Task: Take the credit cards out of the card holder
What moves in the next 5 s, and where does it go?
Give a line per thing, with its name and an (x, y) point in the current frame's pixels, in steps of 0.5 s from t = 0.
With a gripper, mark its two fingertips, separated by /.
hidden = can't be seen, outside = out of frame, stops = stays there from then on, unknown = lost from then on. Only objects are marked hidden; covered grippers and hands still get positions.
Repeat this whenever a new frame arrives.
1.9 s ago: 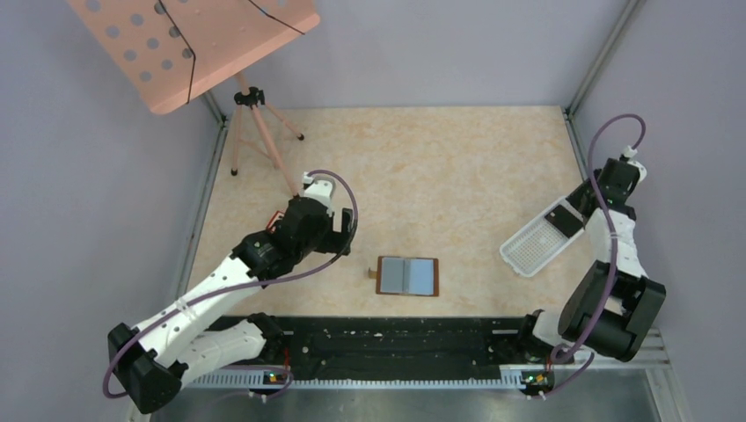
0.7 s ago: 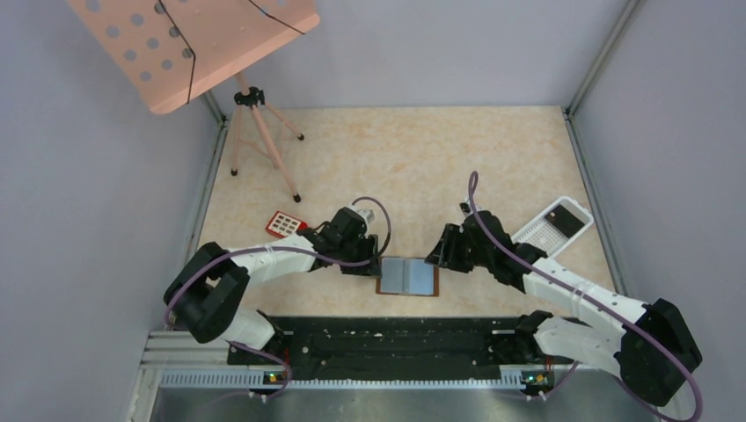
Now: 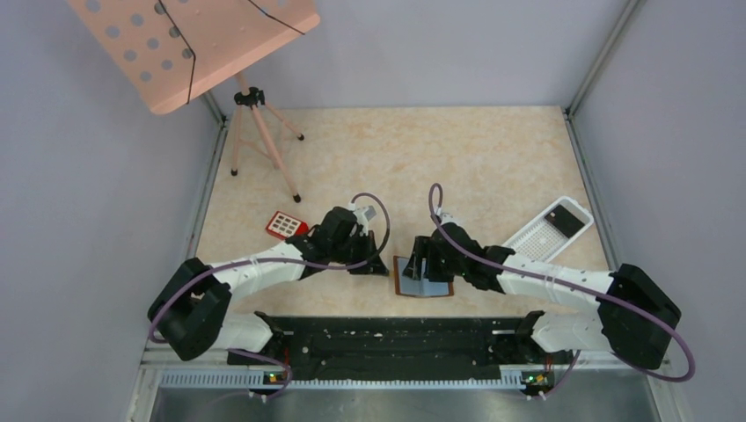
robot's right gripper: (404, 273)/(422, 274) (402, 277)/(419, 277) (415, 274)/(429, 274) (427, 263)/(443, 263) (403, 270)/(421, 270) (402, 278)/(419, 278) (401, 279)/(418, 279) (414, 278)/(431, 278) (403, 276)/(420, 276) stops

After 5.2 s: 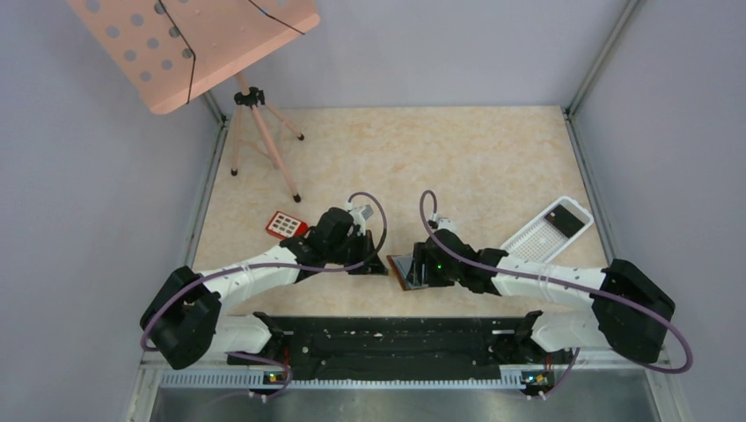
robot's left gripper: (386, 271)/(386, 271) (386, 271)/(386, 271) (385, 271)/(385, 271) (385, 271)/(385, 271) (381, 271)/(381, 271) (369, 262)/(373, 262) (401, 260)/(406, 260) (411, 254)/(414, 254) (404, 267)/(409, 266) stops
robot's right gripper: (408, 278)/(426, 278) (412, 276)/(430, 275) (416, 272)/(434, 271) (421, 273)/(439, 271) (413, 278)/(431, 275) (414, 274)/(430, 272) (415, 256)/(423, 255) (412, 264)/(418, 263) (419, 264)/(425, 264) (421, 264)/(427, 264) (426, 267)/(429, 267)

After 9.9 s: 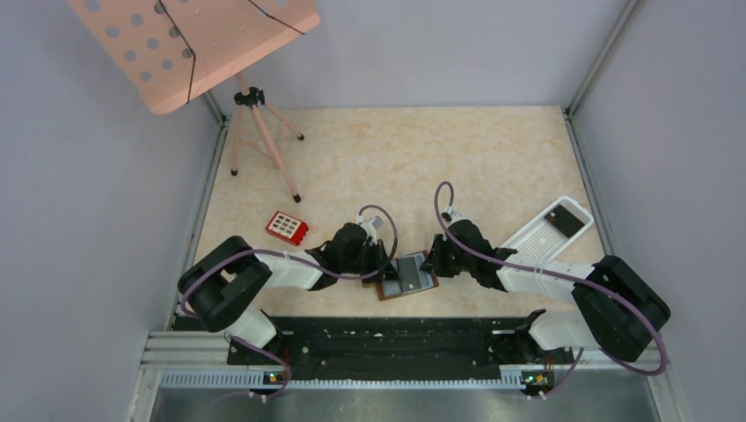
black credit card: (409, 274) (408, 275) (410, 276) (407, 276) (402, 275) (399, 274) (396, 274) (393, 274) (384, 269) (377, 264) (385, 273)
robot's left gripper: (401, 279)/(401, 279) (403, 278)/(403, 278) (404, 279)/(404, 279) (402, 280)/(402, 280) (394, 278)/(394, 278) (392, 278)/(392, 278) (389, 278)/(389, 278) (385, 278)/(385, 278) (378, 273)/(378, 273) (369, 268)/(369, 268) (378, 279)/(378, 279)
robot's right gripper: (421, 268)/(422, 268) (416, 268)/(422, 268) (414, 266)/(422, 265) (416, 270)/(418, 269) (421, 268)/(421, 268) (416, 267)/(416, 267) (409, 269)/(409, 269) (402, 270)/(402, 270) (404, 266)/(404, 266) (407, 261)/(409, 261) (401, 249)/(406, 243)

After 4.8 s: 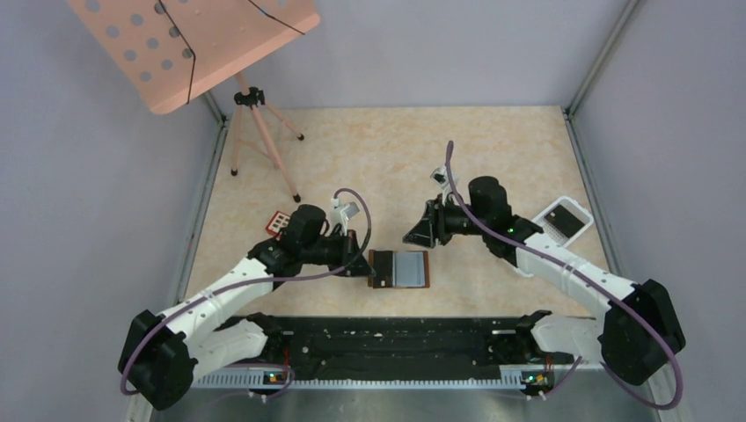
black credit card: (382, 269) (390, 281) (392, 281) (399, 263) (431, 233) (510, 199) (561, 218) stops
robot's left gripper: (375, 273)/(375, 273) (381, 284)/(381, 284) (383, 283)/(383, 283) (382, 283)/(382, 283) (368, 256)/(388, 261) (334, 231)/(365, 238) (306, 223)/(340, 227) (302, 222)/(337, 225) stops
robot's right gripper: (403, 239)/(409, 234) (396, 262)/(399, 258) (388, 271)/(389, 269) (388, 268)/(388, 268) (425, 216)/(425, 216) (533, 184)/(533, 184) (576, 200)/(576, 200) (583, 204)/(583, 204) (582, 208)/(582, 208) (583, 208)/(583, 209) (580, 214)/(583, 218)

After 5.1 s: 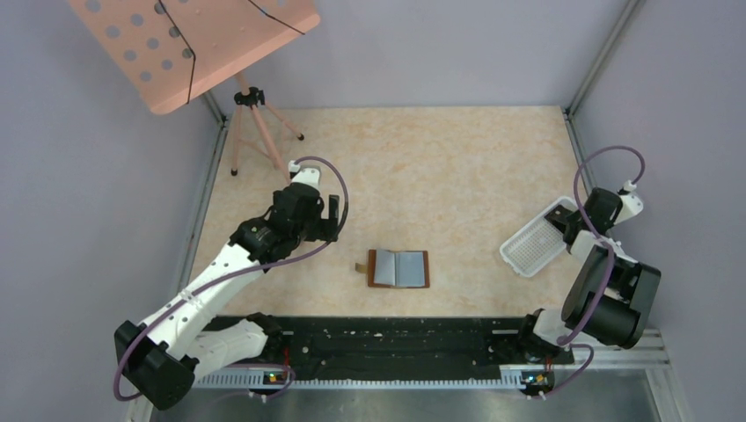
robot's left gripper: (298, 221)/(334, 225) (298, 224)/(334, 227) (299, 225)/(334, 228) (310, 236)/(343, 236) (315, 240)/(348, 238) (315, 241)/(348, 240) (315, 241)/(348, 240) (332, 247)/(361, 246) (366, 261)/(385, 260) (384, 268)/(391, 267) (379, 275)/(386, 275)
robot's right gripper: (579, 217)/(583, 222) (585, 213)/(592, 222) (586, 205)/(587, 206) (555, 236)/(555, 236) (556, 231)/(556, 231) (559, 229)/(559, 229) (561, 228)/(561, 228) (539, 205)/(540, 206) (445, 229)/(452, 232) (421, 254)/(429, 257) (412, 263)/(420, 265)

